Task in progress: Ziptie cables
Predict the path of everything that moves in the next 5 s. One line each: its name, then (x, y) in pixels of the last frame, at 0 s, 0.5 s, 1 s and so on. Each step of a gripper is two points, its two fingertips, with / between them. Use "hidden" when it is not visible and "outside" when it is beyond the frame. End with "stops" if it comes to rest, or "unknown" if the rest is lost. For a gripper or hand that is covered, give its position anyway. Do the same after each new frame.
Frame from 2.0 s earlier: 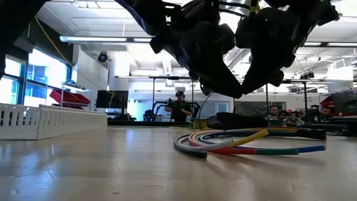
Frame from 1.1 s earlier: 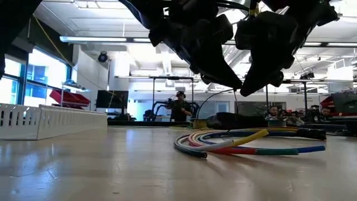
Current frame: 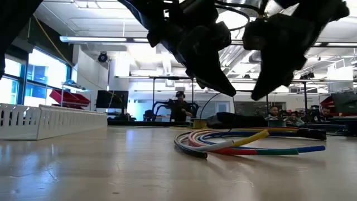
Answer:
multicolored cable bundle: (249, 141) (249, 141) (249, 141) (249, 141) (249, 141) (249, 141) (249, 141) (249, 141) (251, 140) (263, 142) (278, 145)
black zip tie: (221, 107) (219, 108) (219, 108) (219, 108) (219, 109) (219, 110) (219, 111) (219, 111) (222, 111) (236, 119) (253, 131)
left gripper: (233, 95)/(235, 93) (223, 102)/(226, 99) (224, 102)/(226, 99) (224, 102)/(227, 99) (222, 103)/(225, 100) (221, 104)/(223, 101) stops
right gripper: (255, 100)/(252, 97) (308, 116)/(305, 112) (251, 95)/(248, 90) (233, 111)/(229, 106) (259, 98)/(255, 95) (285, 86)/(282, 83) (265, 93)/(262, 90) (234, 105)/(230, 102) (257, 118)/(253, 115) outside outside

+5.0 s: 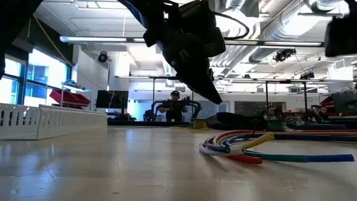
black zip tie: (253, 131) (253, 131) (253, 131) (252, 131) (251, 131) (248, 130) (242, 130) (237, 129) stops
left gripper: (219, 104)/(223, 101) (232, 96)/(235, 93) (252, 112)/(255, 109) (257, 120)/(260, 117) (257, 126)/(261, 123) (254, 129)/(257, 126) (245, 130)/(248, 127) (237, 131)/(240, 128) (235, 132)/(238, 130) stops
right gripper: outside (296, 107)/(292, 104) (280, 124)/(276, 120) (275, 127)/(272, 123) (273, 127)/(270, 123) (273, 121)/(270, 118) (278, 107)/(274, 103) (284, 89)/(279, 85) (294, 63)/(283, 55) outside outside

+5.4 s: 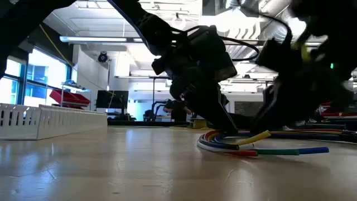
black zip tie: (239, 128) (238, 130) (238, 131) (240, 130) (242, 130) (245, 131) (247, 131) (247, 130) (248, 130) (248, 131) (252, 132)
left gripper: (234, 133)/(238, 131) (234, 131)/(237, 129) (234, 130)/(237, 128) (234, 131)/(238, 128) (235, 131)/(238, 129) (232, 131)/(236, 129) (228, 131)/(231, 128) (228, 130)/(232, 128) (229, 130)/(232, 128) (229, 130)/(232, 128) (226, 132)/(230, 129)
right gripper: (254, 132)/(250, 127) (248, 134)/(244, 130) (242, 136)/(238, 132) (246, 137)/(243, 133) (251, 139)/(247, 135) (266, 140)/(263, 137) (277, 127)/(274, 123) (255, 116)/(252, 112) (239, 133)/(236, 129) (238, 133)/(234, 129) (254, 137)/(250, 133)

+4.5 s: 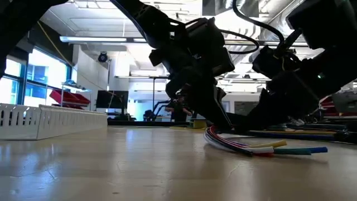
black zip tie: (248, 131) (252, 132) (257, 133) (263, 130) (265, 128) stops
white slotted cable duct: (51, 121) (51, 121) (51, 121) (51, 121) (51, 121) (51, 121) (55, 121) (75, 120) (105, 113) (132, 110) (132, 120)
left gripper: (229, 130)/(232, 128) (226, 132)/(230, 129) (223, 134)/(227, 131) (223, 115)/(226, 112) (181, 107)/(188, 105) (112, 110)/(123, 110) (93, 115)/(105, 115) (109, 112)/(113, 111) (117, 101)/(121, 100) (151, 96)/(155, 94) (164, 94)/(169, 89)
right gripper: (238, 133)/(234, 129) (254, 137)/(250, 133) (270, 141)/(266, 137) (286, 139)/(281, 135) (279, 114)/(275, 107) (257, 75)/(253, 65) (247, 60)/(244, 47) (243, 50)/(240, 35) (235, 21)/(227, 7) outside (320, 90)/(315, 82)

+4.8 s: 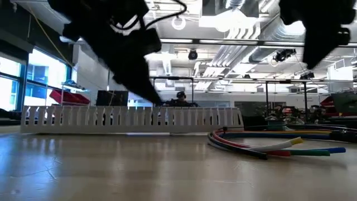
multicolored cable bundle: (280, 143) (280, 143) (274, 143) (260, 124) (249, 96) (254, 103) (297, 135) (322, 149) (322, 149) (302, 118) (286, 103)
black zip tie: (265, 127) (265, 127) (258, 126) (241, 115) (242, 103) (278, 122) (304, 134) (308, 133) (308, 133) (276, 114) (280, 102)
left gripper: (158, 105)/(162, 103) (172, 78)/(181, 67) (171, 96)/(187, 85) (198, 119)/(218, 103) (220, 117)/(244, 101) (231, 102)/(255, 89) (241, 98)/(265, 85) (248, 102)/(275, 85) (252, 103)/(280, 84) (253, 93)/(280, 73) (250, 102)/(283, 83)
right gripper: (309, 69)/(303, 61) (336, 121)/(332, 114) (349, 138)/(345, 133) (336, 83)/(331, 78) outside outside outside outside outside outside outside

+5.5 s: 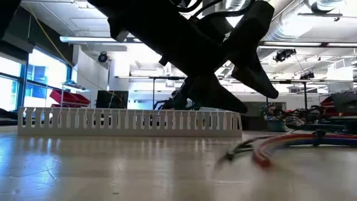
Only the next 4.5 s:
multicolored cable bundle: (296, 148) (298, 148) (298, 148) (302, 148) (305, 149) (300, 149) (300, 136) (299, 132) (299, 131) (286, 127)
black zip tie: (320, 135) (320, 135) (320, 135) (314, 134) (308, 133) (298, 133) (287, 128) (282, 126) (282, 125) (275, 124)
left gripper: (246, 111)/(277, 96) (246, 122)/(276, 107) (249, 128)/(282, 116) (247, 130)/(282, 114) (246, 131)/(282, 112) (247, 132)/(283, 112) (246, 126)/(276, 110) (243, 130)/(266, 124) (246, 134)/(285, 134) (254, 139)/(273, 142)

